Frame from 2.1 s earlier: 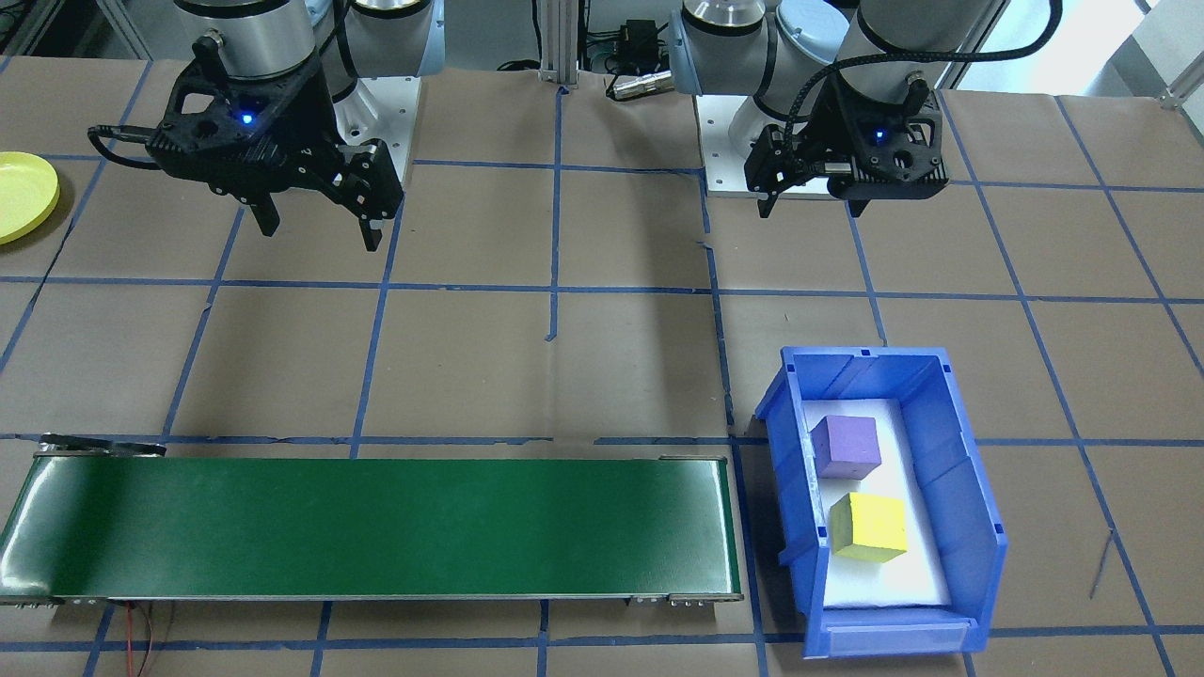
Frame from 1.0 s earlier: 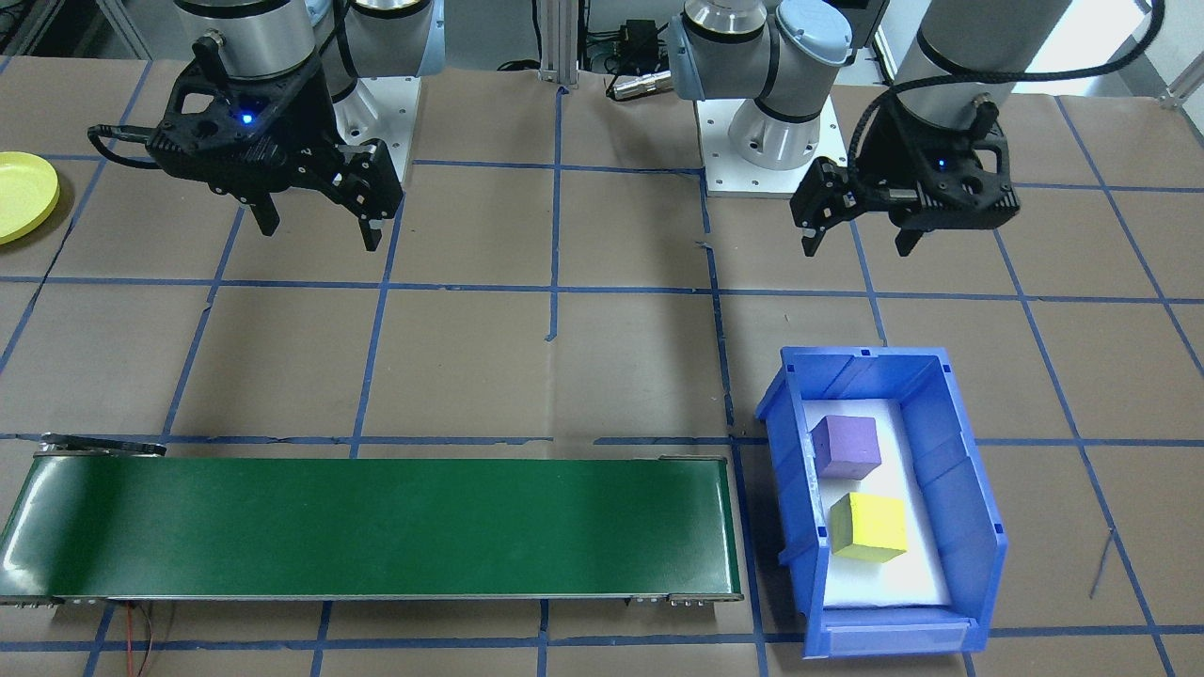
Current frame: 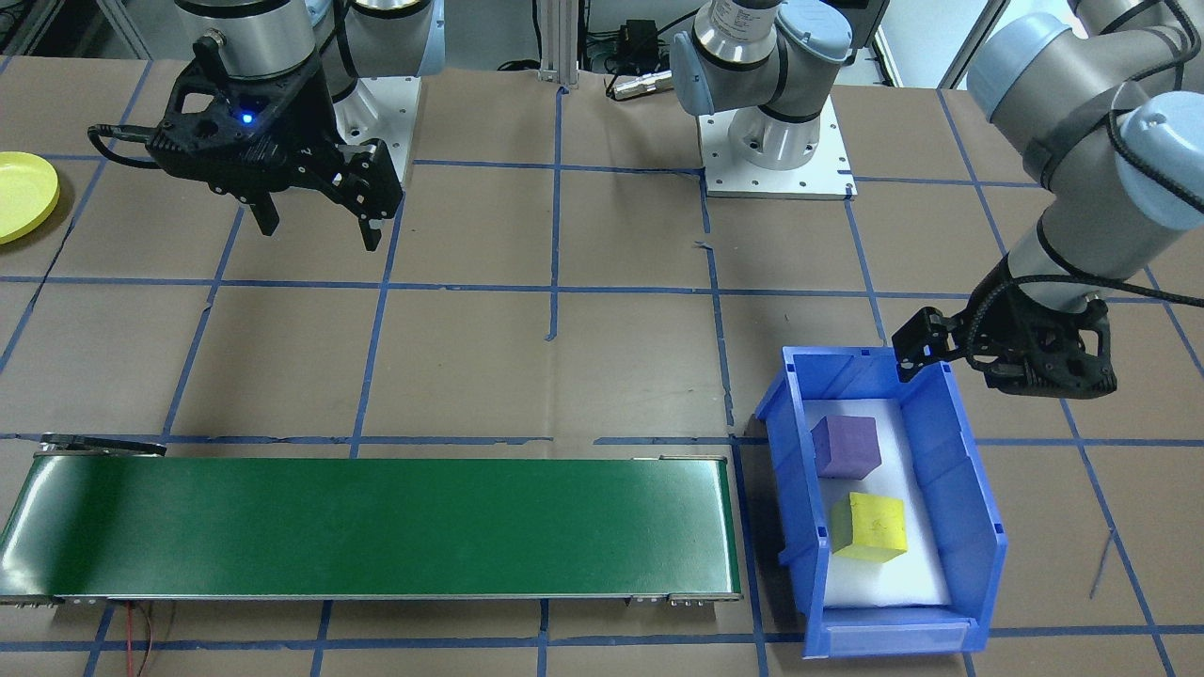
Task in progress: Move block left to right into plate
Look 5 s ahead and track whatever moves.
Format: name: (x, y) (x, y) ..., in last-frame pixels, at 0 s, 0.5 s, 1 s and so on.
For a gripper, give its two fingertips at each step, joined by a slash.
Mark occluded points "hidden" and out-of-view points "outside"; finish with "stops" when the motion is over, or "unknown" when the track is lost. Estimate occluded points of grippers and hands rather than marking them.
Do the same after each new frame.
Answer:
purple block: (847, 446) (847, 446) (847, 446) (847, 446) (847, 446) (847, 446) (847, 446) (845, 442) (842, 437) (822, 439) (729, 475)
right gripper: (903, 380)/(997, 385) (879, 392)/(967, 404) (854, 404)/(936, 422) (840, 421)/(915, 438) (835, 441)/(903, 453) (829, 449)/(893, 459) (821, 448)/(887, 459) (815, 439)/(884, 447) (811, 426)/(884, 429) (790, 422)/(867, 420) (697, 459)/(774, 457)

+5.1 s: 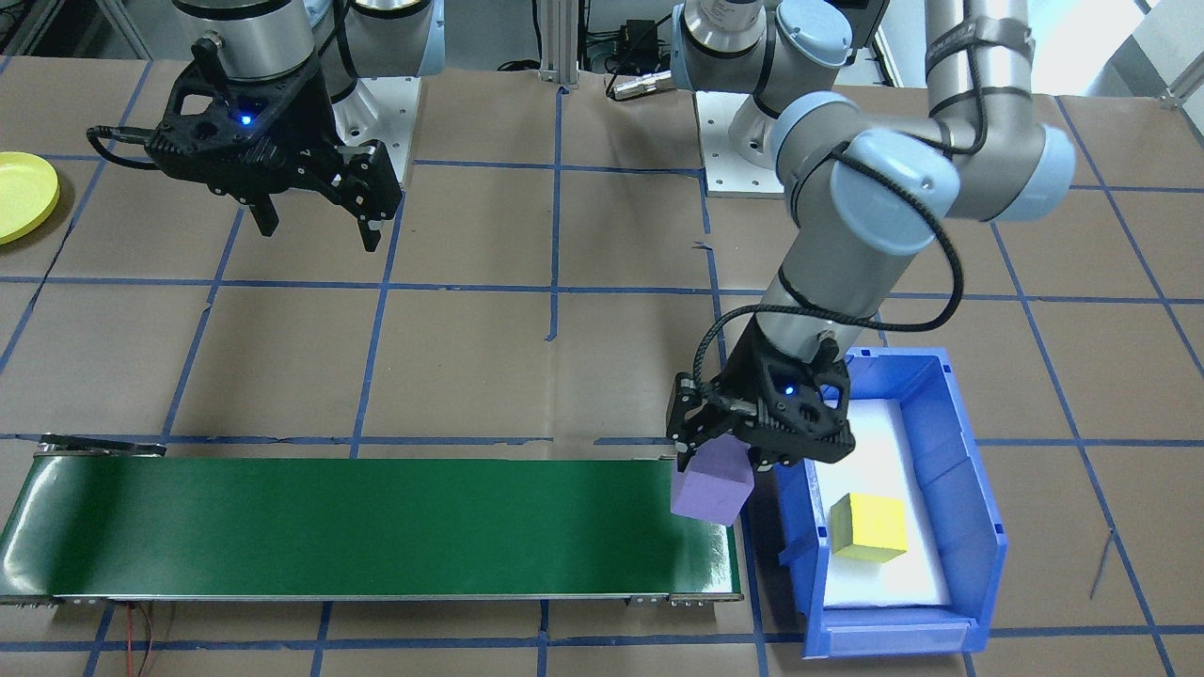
purple block: (711, 481) (670, 522) (637, 528) (604, 530) (572, 529) (541, 528) (510, 528) (478, 529) (446, 530) (416, 530) (386, 530)
yellow block: (867, 527) (867, 527) (867, 527) (867, 527) (867, 527) (867, 527) (867, 527) (850, 503) (831, 478) (776, 488) (722, 498)
left gripper: (267, 235)/(371, 250) (267, 235)/(371, 250) (266, 236)/(370, 251) (266, 237)/(369, 252) (246, 251)/(351, 267) (206, 342)/(277, 339) (157, 480)/(169, 445) (163, 499)/(163, 452) (173, 510)/(164, 453) stops
right gripper: (679, 466)/(756, 464) (640, 499)/(712, 511) (705, 476)/(788, 488) (782, 447)/(877, 457) (832, 465)/(919, 475) (844, 499)/(921, 508) (836, 528)/(911, 538) (822, 502)/(895, 506) (807, 472)/(878, 470) (757, 472)/(830, 473) (708, 472)/(781, 476)

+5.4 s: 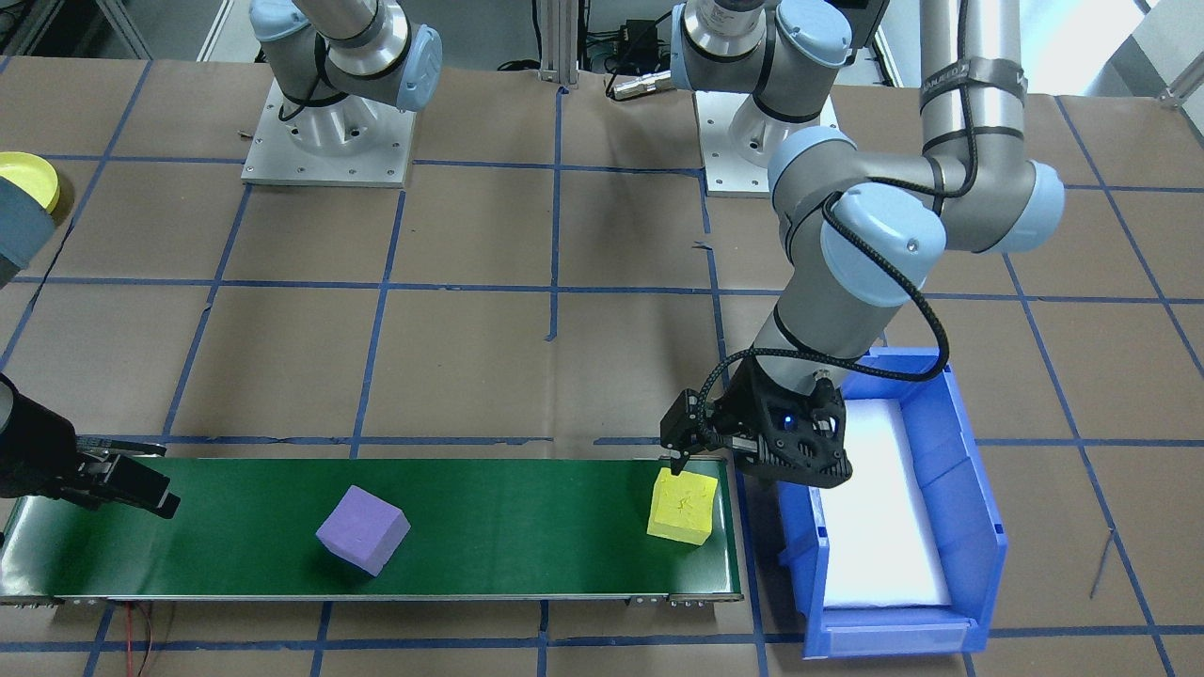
purple block: (363, 530) (332, 530) (301, 530) (270, 530) (239, 530) (209, 530) (180, 530) (154, 530) (150, 524) hidden hidden
yellow block: (681, 506) (653, 506) (625, 506) (596, 506) (566, 506) (536, 506) (507, 506) (478, 506) (447, 507) (416, 508) (386, 508)
left gripper: (173, 513)/(164, 453) (172, 514)/(164, 453) (170, 515)/(164, 453) (170, 515)/(164, 453) (172, 515)/(164, 453) (173, 520)/(163, 459) (172, 535)/(163, 477) (172, 548)/(163, 493) (182, 542)/(169, 493) outside outside
right gripper: (672, 472)/(745, 478) (718, 368)/(802, 373) (764, 264)/(859, 268) (787, 209)/(888, 213) (789, 199)/(891, 204) stops

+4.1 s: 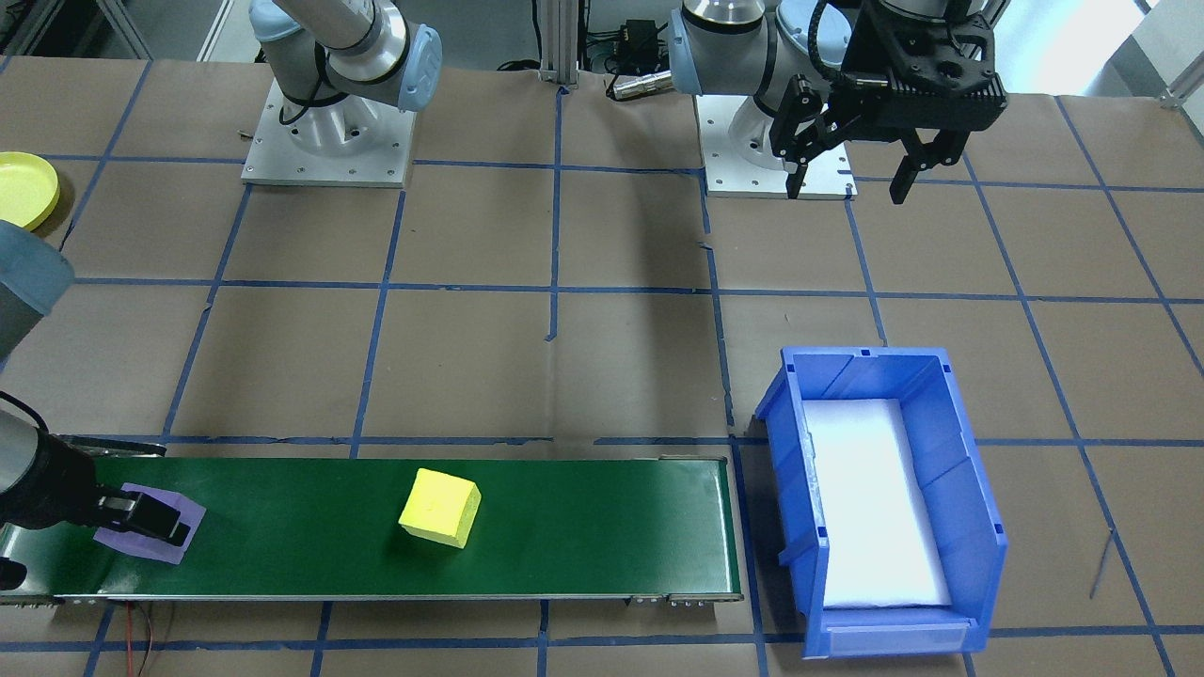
yellow block: (438, 508) (408, 508) (378, 508) (347, 508) (317, 507) (286, 506) (255, 506) (224, 506) (192, 506) (168, 506) (151, 504)

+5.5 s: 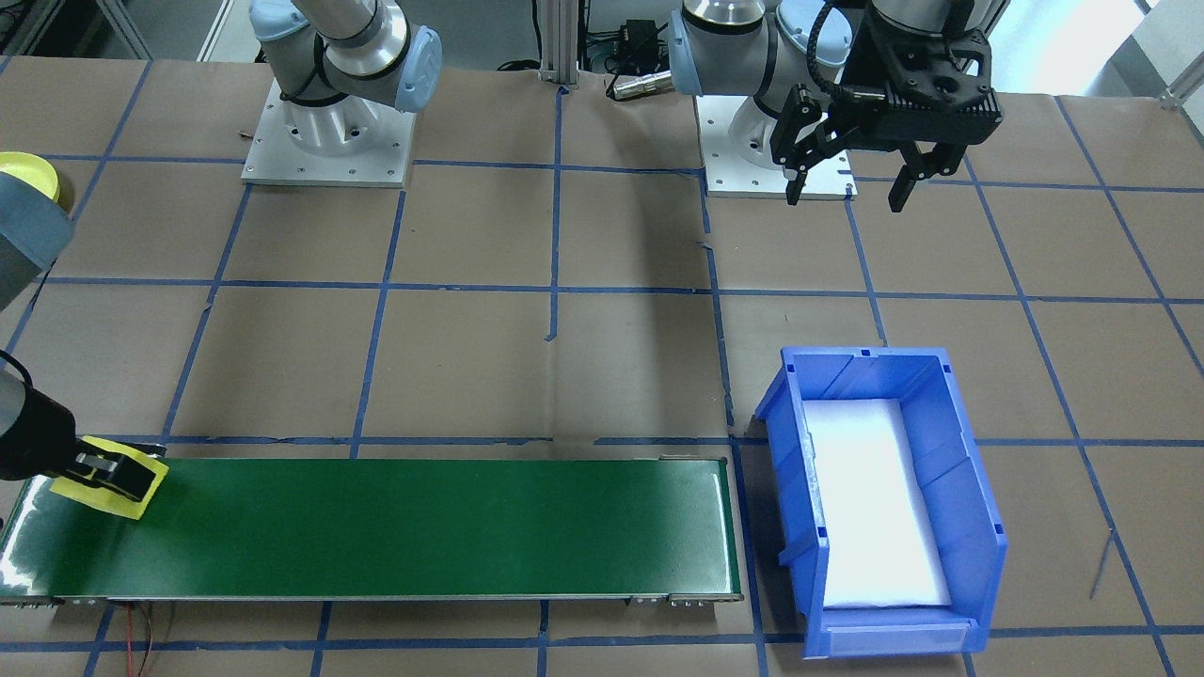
yellow block: (109, 478) hidden hidden hidden hidden hidden (0, 207) stops
left gripper: (145, 495)/(141, 449) outside outside outside outside outside outside outside outside (139, 192)/(248, 209) (168, 199)/(277, 215)

